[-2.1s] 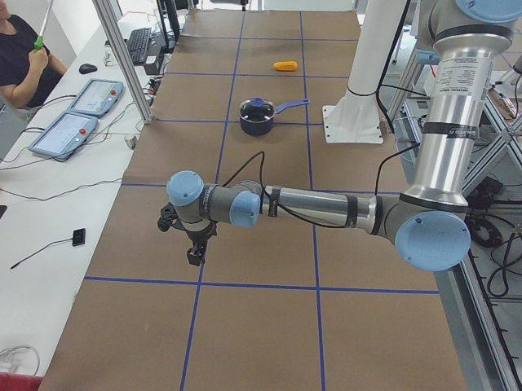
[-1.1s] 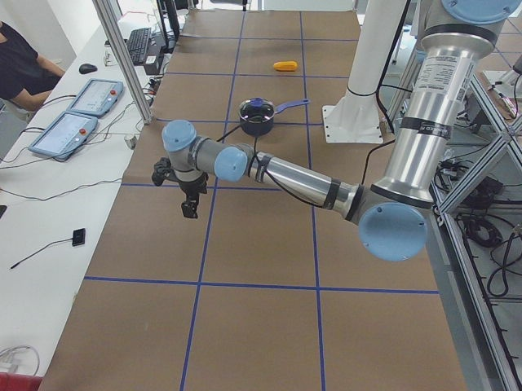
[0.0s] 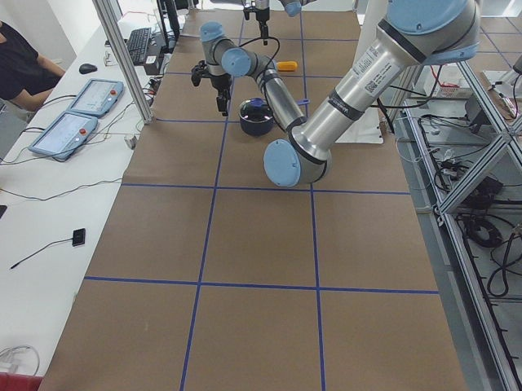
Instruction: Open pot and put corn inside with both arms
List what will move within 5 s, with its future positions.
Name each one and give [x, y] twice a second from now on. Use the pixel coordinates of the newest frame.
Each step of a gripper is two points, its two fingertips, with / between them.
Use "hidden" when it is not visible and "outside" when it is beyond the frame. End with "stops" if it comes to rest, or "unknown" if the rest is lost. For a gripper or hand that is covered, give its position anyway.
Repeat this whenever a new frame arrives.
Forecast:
glass lid with blue knob: [257, 108] [257, 108] [257, 108] [257, 108] [257, 108] [257, 108] [249, 109] [241, 111] [234, 112] [230, 132] [227, 151]
yellow corn cob: [285, 66] [285, 66] [285, 66] [285, 66] [285, 66] [285, 66] [284, 66] [283, 65] [282, 65] [271, 62] [261, 62]
left gripper: [223, 116]/[226, 112] [234, 109]/[236, 105] [245, 103]/[246, 99] [247, 103]/[249, 99] [250, 104]/[251, 100] [252, 105]/[254, 101] [244, 106]/[246, 102] [236, 107]/[238, 103] [228, 108]/[230, 103] [224, 128]/[226, 123] [220, 147]/[222, 141]
right gripper: [265, 45]/[266, 42] [275, 52]/[275, 48] [284, 59]/[284, 55] [286, 62]/[286, 57] [289, 65]/[289, 60] [291, 68]/[291, 63] [291, 68]/[291, 63] [292, 68]/[292, 63] [292, 68]/[292, 64] [282, 65]/[282, 61] [273, 64]/[273, 60]

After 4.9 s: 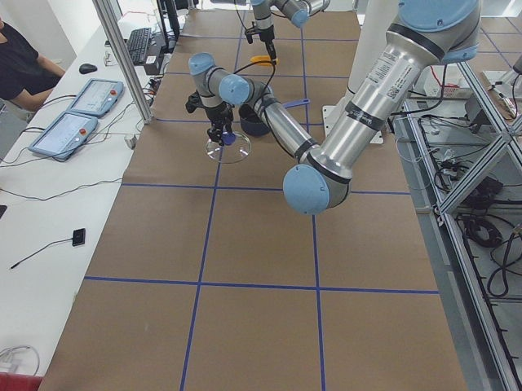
glass lid with blue knob: [228, 147] [225, 162] [225, 175] [227, 187] [229, 199] [232, 207] [235, 210] [234, 214] stops
yellow corn cob: [263, 60] [258, 66] [256, 78] [257, 95] [258, 112] [258, 119] stops
left gripper: [221, 143]/[223, 137] [216, 158]/[219, 152] [215, 171]/[219, 166] [217, 184]/[221, 178] [219, 197]/[223, 190] [221, 205]/[227, 198] [223, 209]/[229, 202] [221, 212]/[227, 204] [210, 219]/[216, 212] [195, 231]/[201, 224] [189, 241]/[195, 234]
right gripper: [274, 63]/[274, 59] [269, 69]/[269, 64] [266, 75]/[266, 70] [263, 81]/[263, 76] [260, 87]/[260, 82] [255, 88]/[255, 83] [251, 86]/[252, 81] [251, 85]/[252, 80] [245, 75]/[245, 70] [233, 55]/[234, 51] outside

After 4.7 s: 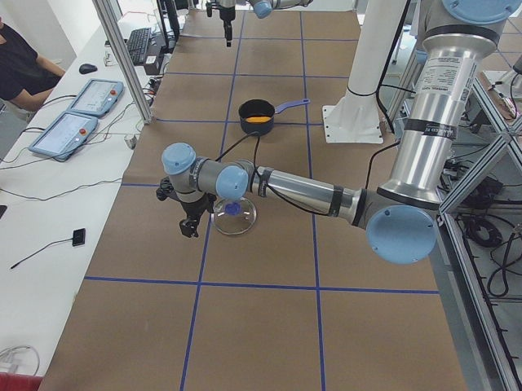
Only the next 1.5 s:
left gripper: [188, 236]/[194, 230] [190, 244]/[196, 238] [191, 253]/[197, 246] [193, 259]/[198, 252]

